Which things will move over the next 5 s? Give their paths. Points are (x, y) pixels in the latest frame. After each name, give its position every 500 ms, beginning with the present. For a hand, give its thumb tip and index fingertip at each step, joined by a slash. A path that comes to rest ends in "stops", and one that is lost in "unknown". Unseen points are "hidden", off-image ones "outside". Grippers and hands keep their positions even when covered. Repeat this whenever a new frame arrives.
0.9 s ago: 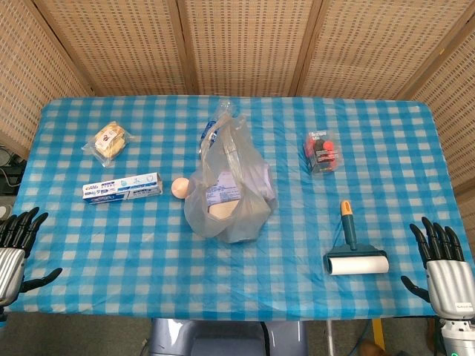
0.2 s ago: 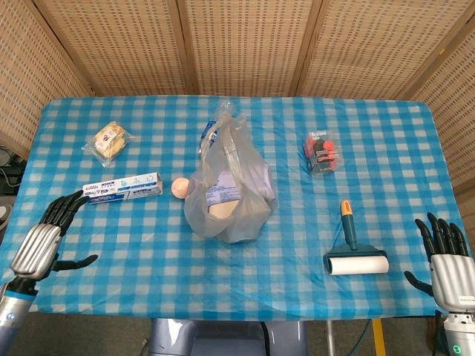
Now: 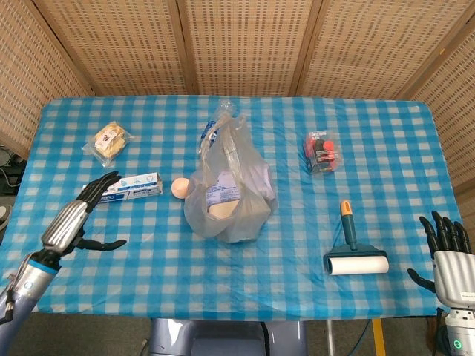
translucent plastic shopping bag with groceries: (230, 187) (230, 187) (232, 187) (230, 186) (229, 185) (231, 186) (233, 187) (235, 187) (237, 186) stops
left robot hand: (125, 242)/(120, 177) (183, 211)/(197, 141) (211, 195)/(223, 134) (195, 195)/(212, 134) (188, 190)/(202, 134) (201, 187)/(214, 138) (217, 189)/(230, 144) (230, 190)/(243, 144) (251, 182)/(261, 135) (270, 174)/(276, 131) (279, 182)/(287, 142)
right robot hand: (409, 270)/(421, 217) (416, 266)/(432, 214) stops

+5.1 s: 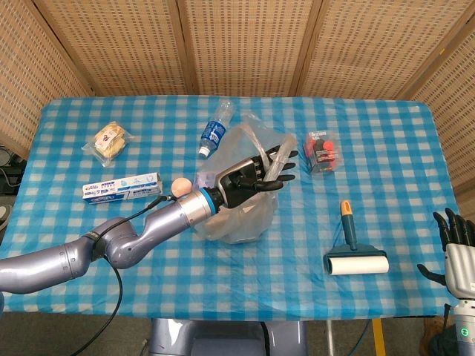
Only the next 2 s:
translucent plastic shopping bag with groceries: (240, 183) (240, 185) (238, 186) (234, 189) (228, 188)
left robot hand: (282, 185)/(289, 145) (285, 169)/(298, 156) (266, 147)/(275, 139) (260, 173)/(252, 159) (240, 158)/(230, 153)

